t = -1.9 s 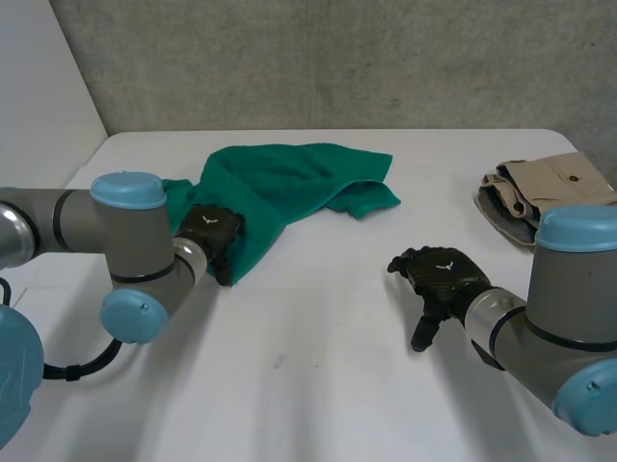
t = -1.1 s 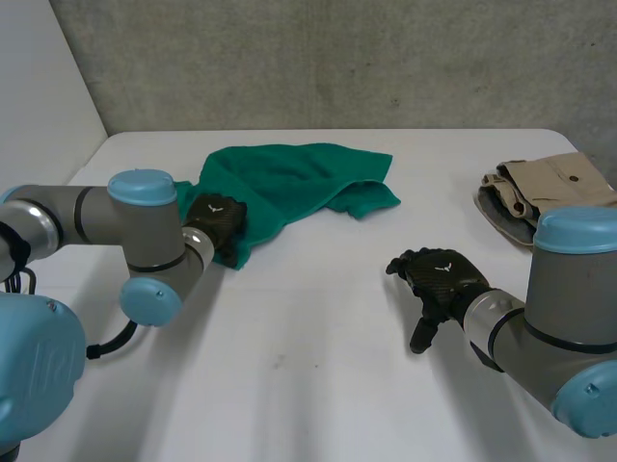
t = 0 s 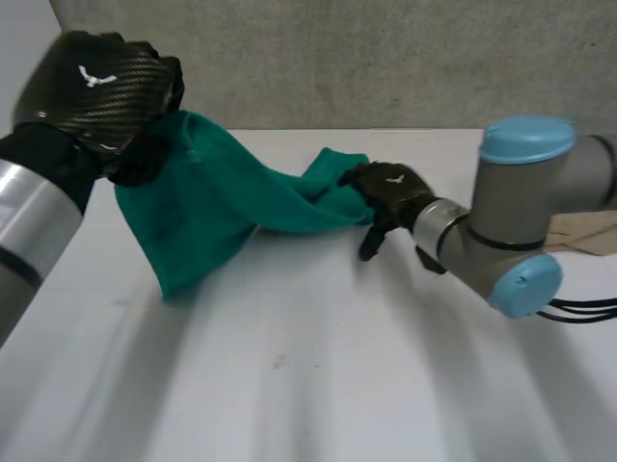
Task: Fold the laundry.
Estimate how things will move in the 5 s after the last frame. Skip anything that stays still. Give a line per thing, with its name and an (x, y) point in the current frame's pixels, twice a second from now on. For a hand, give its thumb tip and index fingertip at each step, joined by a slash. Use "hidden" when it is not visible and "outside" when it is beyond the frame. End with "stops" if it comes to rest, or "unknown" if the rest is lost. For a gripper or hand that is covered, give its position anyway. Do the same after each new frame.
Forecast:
green towel: (234, 197) (262, 164) (290, 130) (318, 96) (330, 166) (337, 233) (337, 240) (337, 240) (337, 240) (341, 242) (345, 245)
left black robot hand: (159, 154)/(175, 106) (150, 105)/(164, 71) (142, 56)/(152, 35) (133, 8)/(140, 0) (149, 148)/(154, 119) (154, 220)/(159, 193) (151, 222)/(157, 195) stops
right black robot hand: (364, 257)/(340, 182) (405, 171)/(386, 121) (446, 86)/(432, 61) (487, 0)/(477, 0) (435, 187)/(419, 153) (448, 304)/(430, 234) (477, 330)/(459, 265) (483, 319)/(465, 269) (482, 315)/(464, 267) (483, 325)/(461, 273) (484, 337)/(458, 281)

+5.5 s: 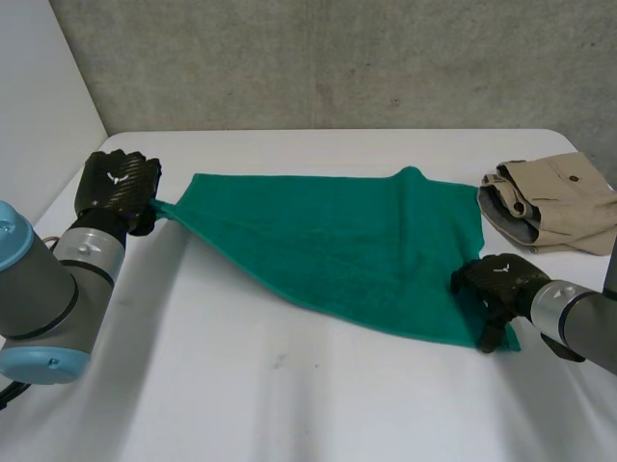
green towel: (349, 248) (349, 248) (349, 248) (349, 248) (349, 248) (349, 248) (349, 248) (347, 248) (333, 242) (308, 227) (284, 212)
left black robot hand: (148, 226)/(154, 198) (148, 227)/(154, 199) (150, 228)/(156, 200) (151, 228)/(158, 200) (150, 228)/(156, 200) (150, 229)/(156, 201) (150, 229)/(156, 201) (151, 214)/(156, 185) (150, 156)/(155, 124) (143, 130)/(148, 97) (137, 104)/(142, 69)
right black robot hand: (485, 349)/(454, 289) (484, 343)/(459, 288) (496, 343)/(465, 284) (503, 351)/(464, 283) (467, 353)/(441, 290) (467, 345)/(448, 288) (468, 334)/(452, 288) (468, 332)/(449, 287) (430, 319)/(410, 240) (438, 304)/(433, 238) (445, 289)/(457, 236)

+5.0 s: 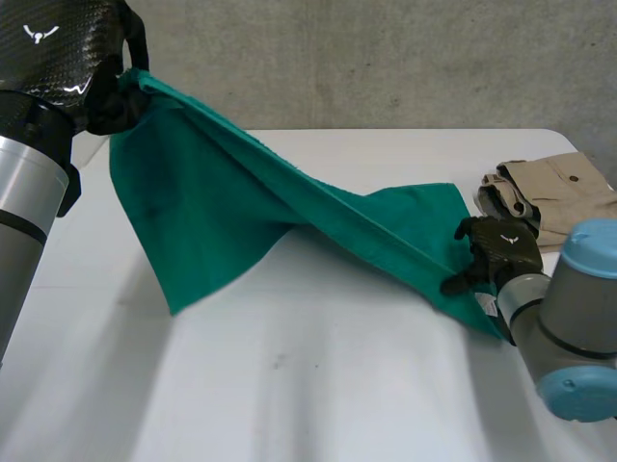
green towel: (284, 212) (324, 257) (337, 245) (313, 149) (299, 103) (323, 260) (328, 308) (328, 288) (328, 268) (328, 260) (364, 267)
left black robot hand: (137, 104)/(142, 69) (119, 189)/(124, 160) (107, 198)/(111, 175) (101, 92)/(106, 78) (102, 48)/(107, 38) (132, 252)/(135, 229) (104, 364)/(125, 337) (132, 310)/(148, 273) (160, 256)/(171, 209) (158, 255)/(168, 196) (151, 275)/(161, 209)
right black robot hand: (445, 289)/(457, 236) (515, 332)/(497, 294) (548, 301)/(517, 273) (527, 160)/(506, 132) (506, 95)/(493, 68) (492, 339)/(468, 313) (557, 366)/(516, 335) (517, 306)/(485, 261) (478, 245)/(454, 187) (476, 264)/(460, 218) (495, 292)/(484, 265)

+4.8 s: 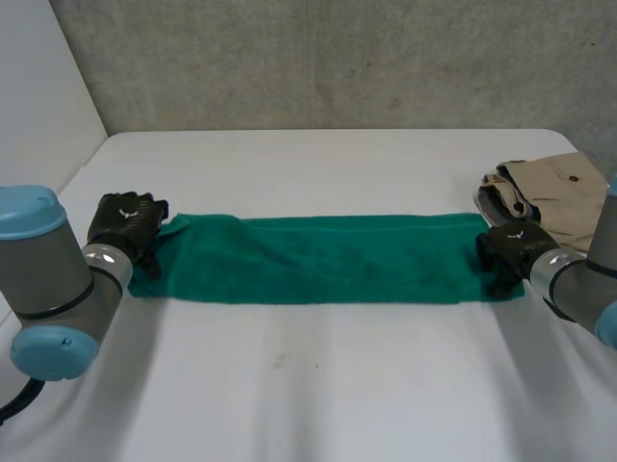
green towel: (328, 260) (419, 277) (381, 283) (359, 287) (335, 285) (321, 285) (321, 288) (320, 291) (318, 287) (314, 281) (353, 260)
left black robot hand: (154, 276)/(164, 212) (147, 274)/(157, 206) (156, 270)/(167, 198) (218, 269)/(235, 191) (209, 273)/(223, 195) (214, 266)/(230, 185) (242, 243)/(266, 153) (269, 219)/(303, 122) (273, 219)/(308, 120) (272, 224)/(305, 126) (271, 227)/(304, 130)
right black robot hand: (495, 292)/(484, 265) outside outside (390, 296)/(351, 222) (330, 318)/(291, 267) (304, 332)/(265, 287) (327, 336)/(290, 270) (351, 339)/(314, 254) (345, 334)/(313, 258) (333, 326)/(305, 268) (381, 292)/(361, 248)

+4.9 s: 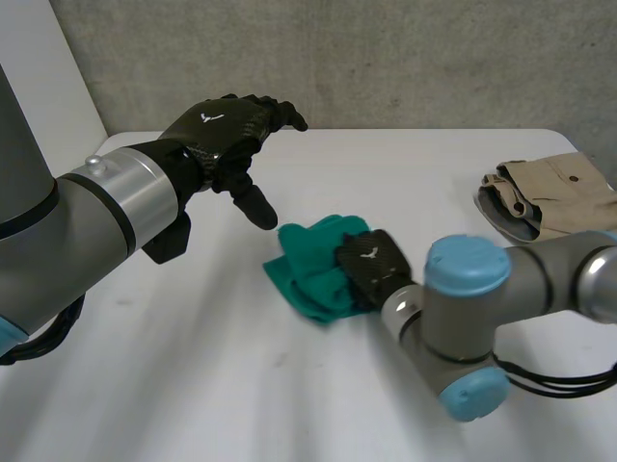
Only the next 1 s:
green towel: (330, 268) (445, 229) (544, 98)
left black robot hand: (271, 225)/(304, 128) (272, 233)/(304, 140) (265, 232)/(293, 141)
right black robot hand: (359, 303)/(339, 258) (472, 245)/(448, 206) (576, 108)/(554, 63)

